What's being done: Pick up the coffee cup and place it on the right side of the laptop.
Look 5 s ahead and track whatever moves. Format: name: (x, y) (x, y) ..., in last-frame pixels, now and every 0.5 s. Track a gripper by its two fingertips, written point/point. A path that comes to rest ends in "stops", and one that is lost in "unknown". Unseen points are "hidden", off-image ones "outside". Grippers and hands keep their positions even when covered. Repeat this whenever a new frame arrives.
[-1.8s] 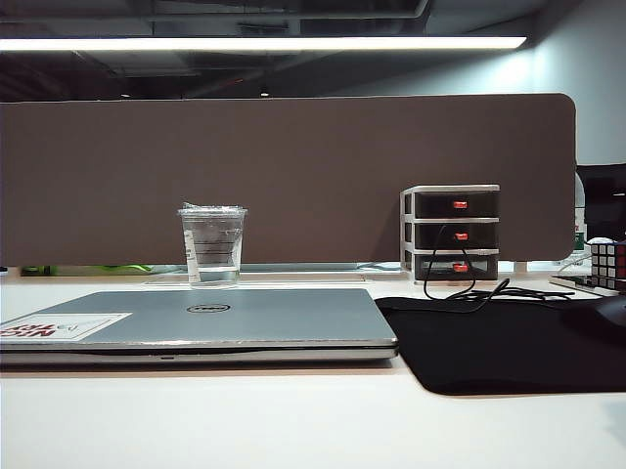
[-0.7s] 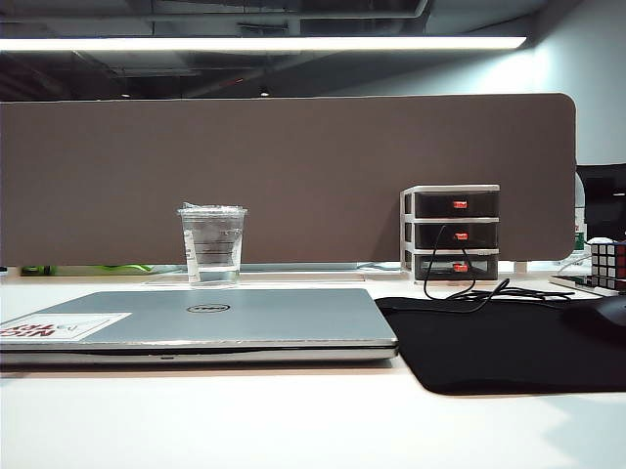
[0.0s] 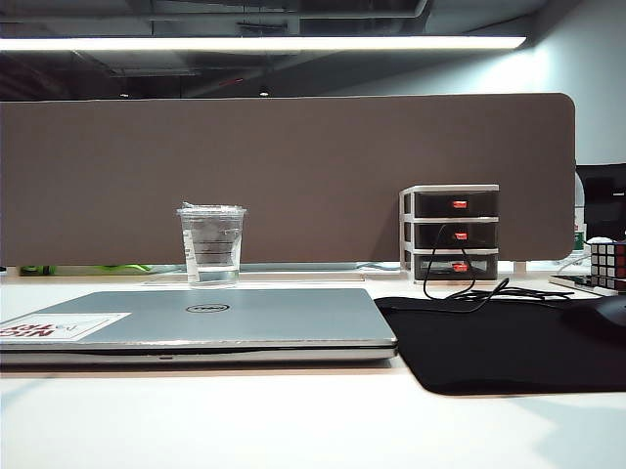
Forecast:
robot's left gripper: outside outside outside/(33, 63) (53, 122)/(97, 115) (57, 166)/(103, 171) (116, 213)/(138, 217) (140, 239)/(159, 240) (172, 250)/(191, 249) (179, 249)/(203, 250) (197, 253)/(217, 252) (219, 254)/(240, 254)

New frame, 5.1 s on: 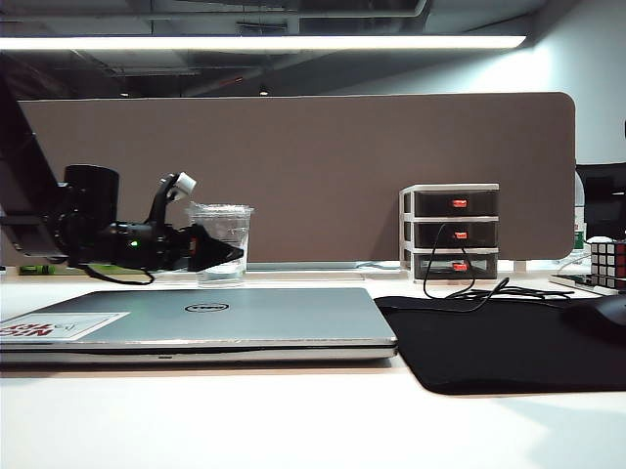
clear plastic cup with lid: (221, 244) (226, 243) (230, 242) (284, 224) (369, 208) (449, 202) (477, 225) (479, 258) (476, 261) stops
robot's left gripper: (223, 252)/(244, 253) (235, 242)/(258, 244) (244, 242)/(256, 243) (287, 207)/(297, 207) (398, 200)/(409, 198) (486, 194)/(491, 187) (518, 214)/(515, 212) (516, 244)/(516, 249) (502, 241)/(494, 246) (397, 237)/(376, 238) (324, 228)/(323, 226)

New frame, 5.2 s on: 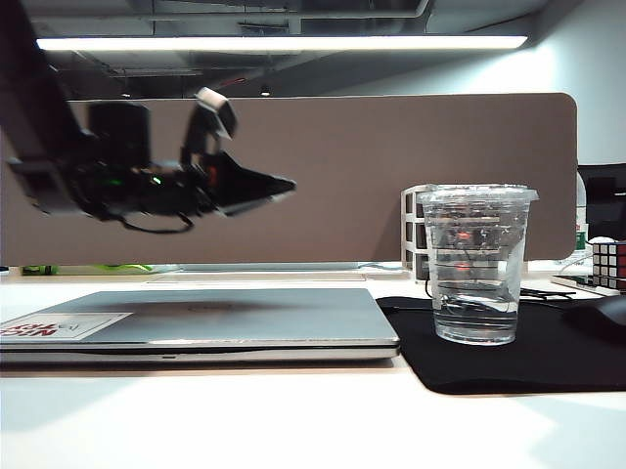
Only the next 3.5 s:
robot's left gripper: (294, 190)/(294, 189) (199, 121)/(200, 120) (82, 129)/(85, 128) (34, 144)/(38, 143) outside outside outside outside

